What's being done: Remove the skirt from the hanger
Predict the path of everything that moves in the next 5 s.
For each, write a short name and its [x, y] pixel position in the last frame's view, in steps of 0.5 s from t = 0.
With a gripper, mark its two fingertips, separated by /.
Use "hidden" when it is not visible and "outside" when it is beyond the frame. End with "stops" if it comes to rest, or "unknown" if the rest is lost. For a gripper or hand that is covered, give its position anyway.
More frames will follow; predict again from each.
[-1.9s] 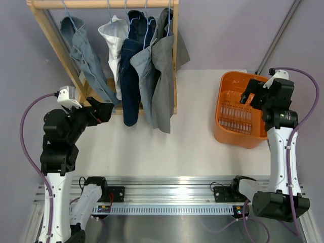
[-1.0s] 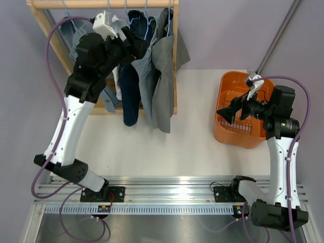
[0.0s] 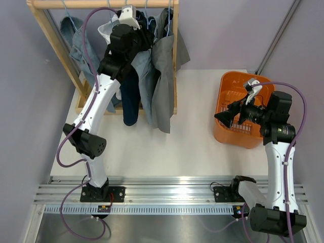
light blue denim skirt: [147, 73] [148, 73] [147, 73] [143, 80] [135, 91] [131, 130] [141, 142] [147, 149] stops
blue wire hanger: [147, 41] [148, 40] [148, 39] [142, 47] [134, 61] [138, 101] [157, 128] [166, 134] [169, 137] [170, 135] [165, 136]
robot's left gripper: [147, 35]/[152, 34] [151, 36]/[151, 36] [150, 34]/[150, 34] [145, 32]/[145, 32] [135, 61]/[135, 61] [138, 109]/[138, 109] [154, 138]/[154, 138] [160, 142]/[160, 142] [161, 145]/[161, 145] [162, 143]/[162, 143] [157, 143]/[157, 143]
robot's right gripper: [215, 115]/[227, 106] [215, 116]/[227, 107] [215, 117]/[227, 108] [214, 117]/[226, 108] [212, 126]/[219, 115] [204, 134]/[207, 121] [186, 143]/[183, 125] [189, 147]/[181, 129] [188, 144]/[181, 130] [187, 141]/[185, 137] [188, 142]/[188, 142]

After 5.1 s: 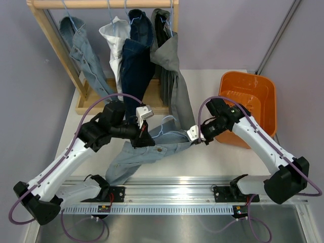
light blue denim skirt: [146, 151] [149, 149] [150, 148] [150, 149] [151, 149] [150, 149] [149, 149] [151, 148] [155, 145] [157, 143] [159, 142]
blue wire hanger: [163, 136] [161, 134] [164, 132] [165, 132] [166, 133] [166, 132] [166, 132] [167, 130] [168, 129] [169, 127] [170, 125]
robot's right gripper: [191, 143]/[191, 143] [197, 137]/[197, 137] [196, 131]/[196, 131] [195, 131]/[196, 125] [186, 132]/[193, 123] [191, 130]/[196, 125] [196, 122]/[196, 122] [199, 116]/[199, 116] [200, 110]/[200, 110] [199, 107]/[199, 107] [199, 102]/[199, 102]

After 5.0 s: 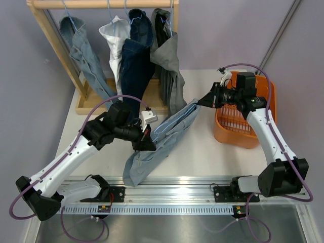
light blue denim skirt: [159, 142] [159, 143] [163, 153] [174, 152] [182, 149] [185, 148] stops
blue wire hanger: [170, 125] [171, 124] [174, 110] [173, 92] [159, 111] [147, 136] [137, 135] [135, 105] [146, 68] [150, 50] [153, 39]
robot's left gripper: [156, 149]/[156, 149] [157, 145]/[157, 145] [171, 124]/[171, 124] [172, 102]/[172, 102] [154, 122]/[154, 122] [143, 150]/[143, 150] [132, 155]/[132, 155] [137, 113]/[137, 113] [147, 73]/[147, 73] [151, 54]/[151, 54] [155, 37]/[155, 37]
robot's right gripper: [198, 102]/[198, 102] [198, 107]/[198, 107] [197, 118]/[197, 118] [209, 105]/[209, 105] [206, 110]/[211, 106] [207, 118]/[208, 100] [195, 134]/[193, 117] [195, 132]/[197, 118] [197, 135]/[200, 122] [197, 135]/[200, 122] [197, 137]/[200, 125]

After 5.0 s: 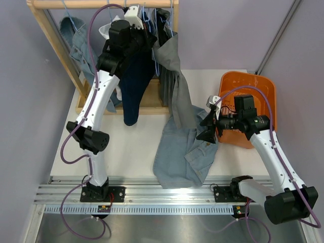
blue wire hanger: [153, 39] [152, 35] [153, 34] [154, 32] [156, 33] [158, 36] [157, 39] stops
robot's left gripper: [155, 38]/[155, 38] [154, 33]/[154, 33] [156, 31]/[156, 31] [156, 30]/[156, 30] [157, 28]/[157, 28] [157, 28]/[158, 27] [155, 32]/[159, 30] [143, 31]/[156, 28] [116, 62]/[136, 65] [105, 113]/[124, 114] [109, 125]/[125, 124]
robot's right gripper: [197, 137]/[200, 125] [191, 131]/[192, 117] [187, 131]/[187, 117] [187, 133]/[187, 120] [187, 134]/[187, 121] [187, 135]/[187, 122] [187, 135]/[187, 122] [189, 138]/[189, 123] [195, 146]/[193, 129] [204, 171]/[194, 155] [202, 165]/[191, 153]

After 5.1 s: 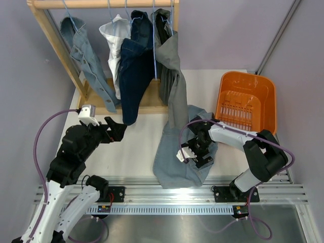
light blue denim skirt: [185, 148] [190, 138] [196, 128] [201, 119] [250, 80] [255, 90] [253, 105] [244, 117] stops
robot's left gripper: [109, 125]/[126, 125] [112, 127]/[128, 126] [114, 123]/[130, 124] [115, 121]/[132, 122] [113, 120]/[130, 123] [112, 120]/[130, 123] [115, 118]/[132, 121] stops
robot's right gripper: [201, 165]/[190, 153] [194, 159]/[194, 159] [197, 132]/[197, 132] [234, 72]/[234, 72] [294, 27]/[294, 27] [315, 21]/[315, 21] [247, 85]/[247, 85] [235, 109]/[235, 109] [243, 94]/[253, 93] [205, 70]/[213, 62] [178, 45]/[192, 43]

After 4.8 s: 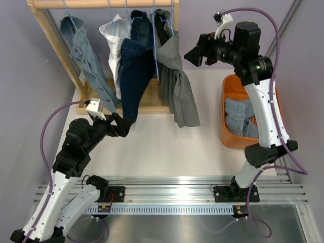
gray pleated skirt: [175, 73] [175, 73] [175, 73] [177, 74] [179, 75] [182, 78] [195, 110] [201, 128] [203, 139] [205, 141] [207, 141]
blue wire hanger: [170, 36] [170, 36] [170, 36] [170, 37] [170, 37] [171, 40] [180, 80] [182, 109] [181, 132] [181, 135] [182, 135]
robot's left gripper: [116, 116]/[133, 119] [114, 118]/[130, 120] [112, 119]/[128, 121] [112, 119]/[128, 121] [114, 117]/[130, 120] [117, 115]/[132, 118] [126, 115]/[140, 117] [144, 125]/[157, 125] [149, 132]/[160, 133] [154, 135]/[154, 135] [154, 136]/[154, 136]
robot's right gripper: [185, 56]/[197, 52] [169, 42]/[181, 42] [171, 48]/[174, 48] [172, 44]/[172, 44] [172, 45]/[172, 45] [177, 51]/[177, 51] [192, 93]/[192, 93] [200, 134]/[200, 134] [199, 139]/[199, 139] [202, 140]/[202, 140] [205, 139]/[205, 139]

